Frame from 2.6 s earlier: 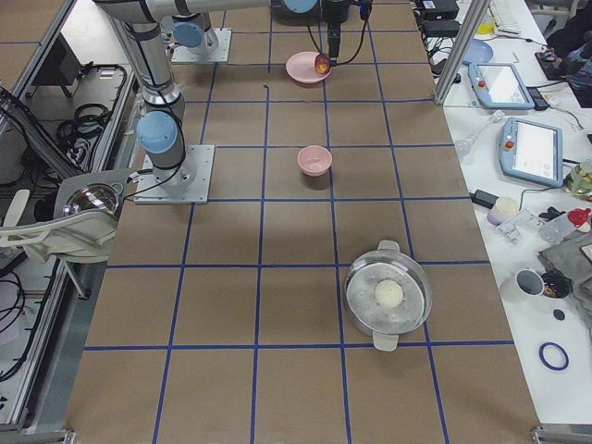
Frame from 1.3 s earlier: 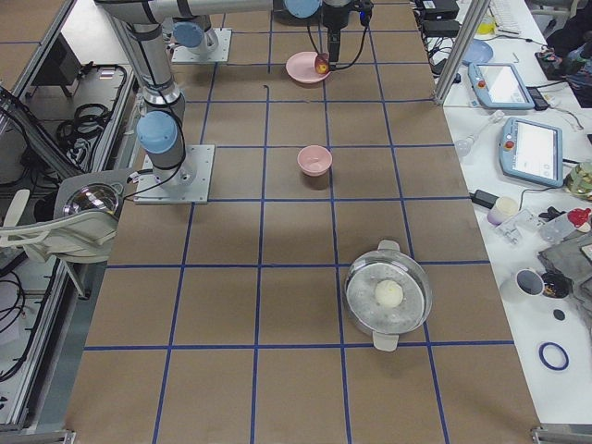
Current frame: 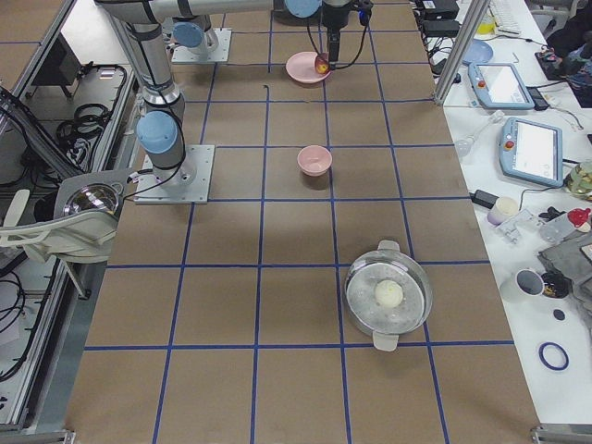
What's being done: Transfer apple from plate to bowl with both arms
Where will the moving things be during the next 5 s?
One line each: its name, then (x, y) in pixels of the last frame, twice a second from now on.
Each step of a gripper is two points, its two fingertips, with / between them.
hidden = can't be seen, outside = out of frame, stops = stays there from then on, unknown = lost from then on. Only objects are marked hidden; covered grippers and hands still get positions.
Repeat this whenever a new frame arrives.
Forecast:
small pink bowl: (314, 160) (314, 160) (314, 160) (314, 160) (314, 160) (314, 160) (315, 158) (316, 156) (313, 134) (309, 113) (309, 114)
robot's left gripper: outside outside outside outside outside (325, 11)/(326, 22) (321, 41)/(322, 53) (321, 51)/(322, 63) (321, 58)/(321, 69) (322, 59)/(322, 67) (322, 63)/(322, 71)
robot's right gripper: (331, 51)/(331, 68) (331, 51)/(331, 69) (329, 53)/(330, 70) (327, 55)/(328, 72) (331, 74)/(332, 91) (328, 136)/(329, 155) (315, 164)/(316, 178) (316, 169)/(316, 170) (317, 140)/(317, 141) (306, 121)/(306, 122) (317, 106)/(317, 115)

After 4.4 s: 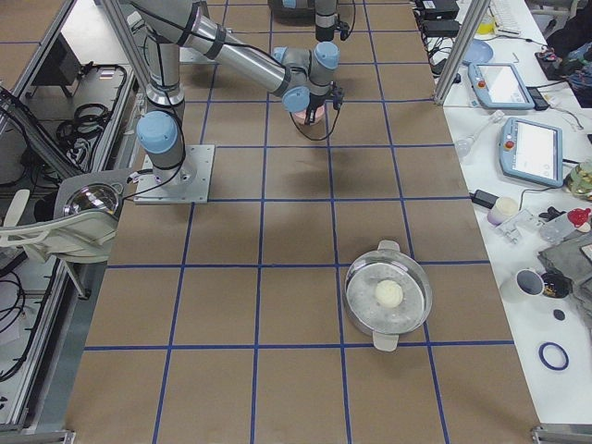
robot's left gripper: (322, 59)/(322, 67) (322, 62)/(322, 70) (320, 75)/(322, 81) (317, 91)/(320, 96) (311, 104)/(314, 110) (311, 100)/(315, 108) (319, 82)/(323, 91) (325, 47)/(327, 55) outside outside outside
robot's right gripper: (307, 122)/(307, 123) (315, 111)/(315, 118) (323, 60)/(324, 77) (324, 39)/(325, 56) (326, 39)/(326, 56) (332, 37)/(330, 54) (338, 34)/(337, 52) (331, 38)/(333, 55) stops

